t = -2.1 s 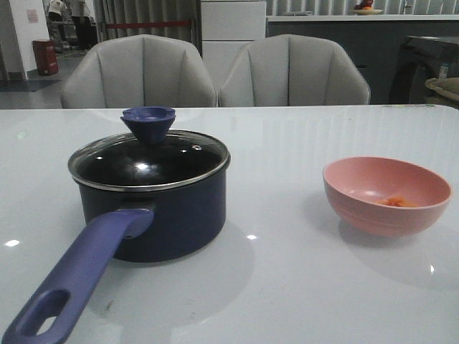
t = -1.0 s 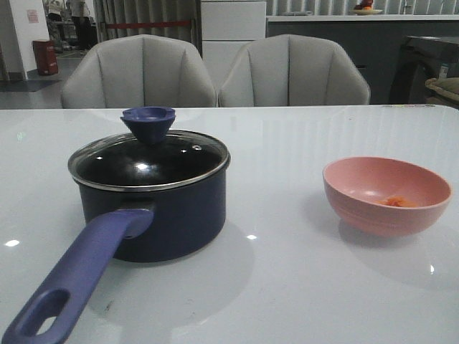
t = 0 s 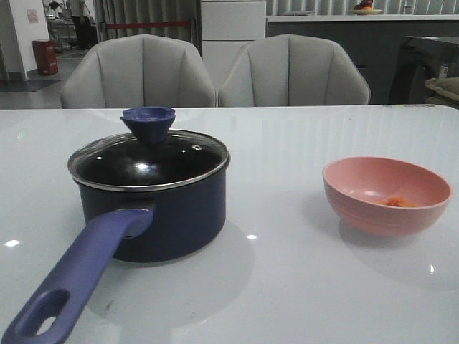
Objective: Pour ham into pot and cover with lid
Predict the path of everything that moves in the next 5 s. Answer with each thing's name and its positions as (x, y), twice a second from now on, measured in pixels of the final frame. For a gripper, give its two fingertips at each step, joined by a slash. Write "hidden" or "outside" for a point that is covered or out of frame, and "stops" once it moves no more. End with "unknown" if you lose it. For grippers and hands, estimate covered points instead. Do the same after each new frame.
robot's left gripper: outside outside outside outside outside outside (115, 63)/(177, 56) (144, 86)/(202, 78) (153, 99)/(211, 89) (145, 99)/(205, 91) (139, 117)/(201, 109)

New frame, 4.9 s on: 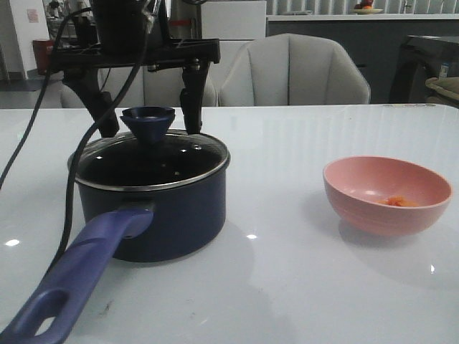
glass lid with blue knob: (149, 154) (149, 154) (149, 154) (147, 148) (143, 132) (124, 100) hidden hidden (9, 196) (15, 222) (16, 224)
robot's left gripper: (139, 117)/(201, 109) (140, 124)/(201, 117) (151, 122)/(193, 117) (152, 122)/(192, 117) (146, 104)/(186, 99) (99, 49)/(141, 42) outside outside outside outside outside

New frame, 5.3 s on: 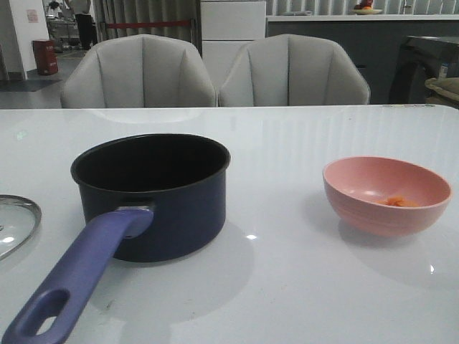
pink bowl: (387, 196) (387, 196) (387, 196) (387, 196) (387, 196) (387, 196) (387, 196) (387, 196) (357, 169) (292, 111) (227, 53)
orange ham slices: (397, 204) (397, 204) (397, 204) (397, 204) (397, 204) (397, 204) (397, 204) (397, 204) (366, 181) (298, 130) (231, 80)
robot's right gripper: outside outside outside outside outside outside outside (451, 154)/outside (429, 203)/(454, 206) (411, 162)/(427, 164) (277, 50)/(292, 51)

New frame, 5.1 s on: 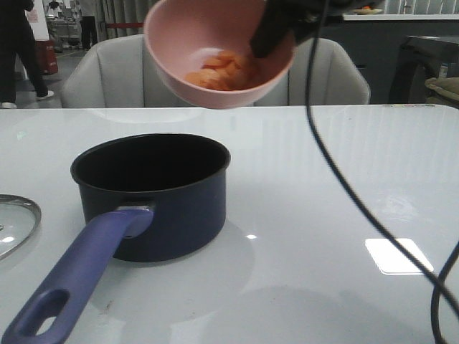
pink bowl: (219, 47) (164, 39) (149, 47) (131, 50) (115, 48) (122, 31) (120, 11) (121, 2) (175, 6) (239, 21) (301, 39)
orange ham slices: (223, 74) (170, 76) (161, 88) (143, 97) (126, 99) (132, 82) (127, 58) hidden hidden hidden hidden
robot's right gripper: (259, 44)/(274, 45) (196, 23)/(211, 21) (188, 20)/(202, 12) (147, 12)/outside (148, 12)/outside outside outside outside outside outside (330, 24)/(342, 22)

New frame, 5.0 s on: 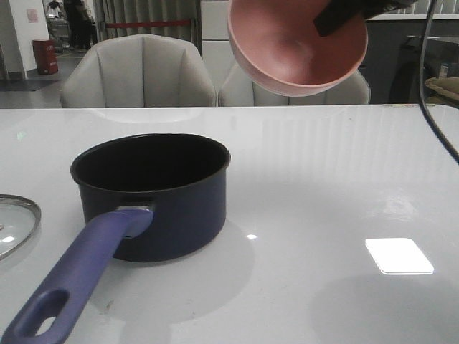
pink bowl: (298, 37) (336, 106) (364, 162) (382, 186) (387, 195) stops
robot's right gripper: (325, 23)/(337, 21) (377, 95)/(390, 94) (379, 164)/(397, 165) (416, 179)/(441, 182) (441, 165)/outside outside outside outside stops

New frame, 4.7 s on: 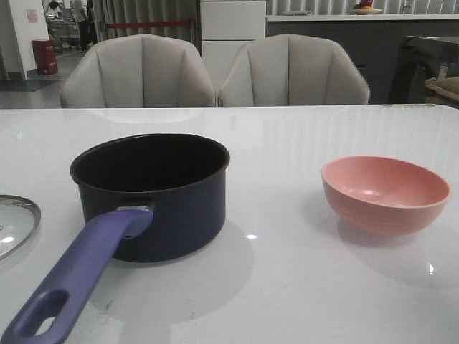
glass lid with blue knob: (16, 224) (16, 224) (16, 224) (16, 224) (16, 224) (16, 224) (16, 224) (33, 177) (50, 131) (86, 119) (132, 132)
robot's left gripper: outside outside outside outside outside outside outside outside outside/(14, 86) (85, 76)/(118, 72) (132, 91)/(163, 88)

